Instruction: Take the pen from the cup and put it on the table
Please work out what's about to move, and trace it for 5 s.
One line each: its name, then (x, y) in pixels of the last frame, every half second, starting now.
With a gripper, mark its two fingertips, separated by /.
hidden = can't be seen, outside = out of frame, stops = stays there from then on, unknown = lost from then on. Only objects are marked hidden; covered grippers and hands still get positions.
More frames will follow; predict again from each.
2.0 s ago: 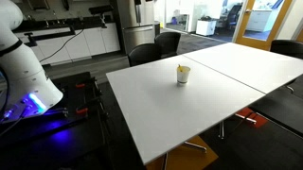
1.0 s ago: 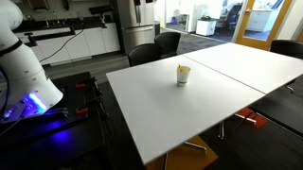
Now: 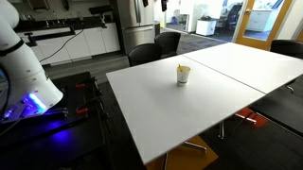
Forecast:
gripper: (165, 10)/(147, 7) (157, 15)/(139, 8) (156, 18)/(138, 10) (163, 17)/(145, 10) (169, 27)/(151, 23) (173, 36)/(156, 32) (173, 43)/(157, 38) (175, 43)/(159, 38) (177, 47)/(162, 44) (180, 47)/(165, 47) (186, 53)/(172, 53)

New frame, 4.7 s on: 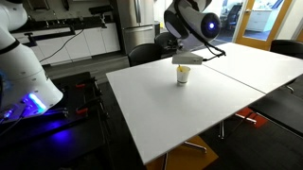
gripper: (182, 49)/(168, 49) (189, 57)/(175, 57) (191, 60)/(177, 59) (191, 61)/(177, 60) (188, 63)/(178, 63) (186, 63)/(176, 63) (183, 63)/(176, 64) (183, 66)/(178, 66) (182, 69)/(177, 69) stops

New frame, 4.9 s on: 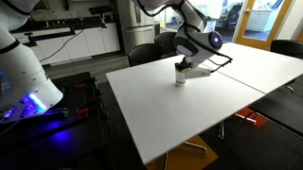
yellow pen: (181, 75) (183, 75) (185, 76) (186, 70) (184, 61) (180, 58) (180, 62) (184, 71) (187, 80) (188, 90) (188, 99)
gripper: (181, 70)/(179, 70) (182, 69)/(180, 70) (185, 70)/(182, 70) (187, 64)/(185, 64) (185, 54)/(183, 54) (180, 46)/(178, 47) (180, 51)/(177, 51) (187, 63)/(184, 63) (190, 71)/(187, 71) (191, 84)/(188, 83) (195, 87)/(189, 86)

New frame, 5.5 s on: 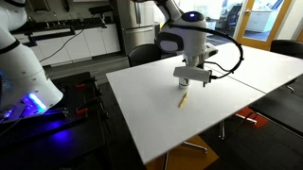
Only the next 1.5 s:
gripper: (203, 86)/(188, 83) (205, 75)/(188, 73) (198, 57)/(181, 57) (190, 47)/(173, 48)

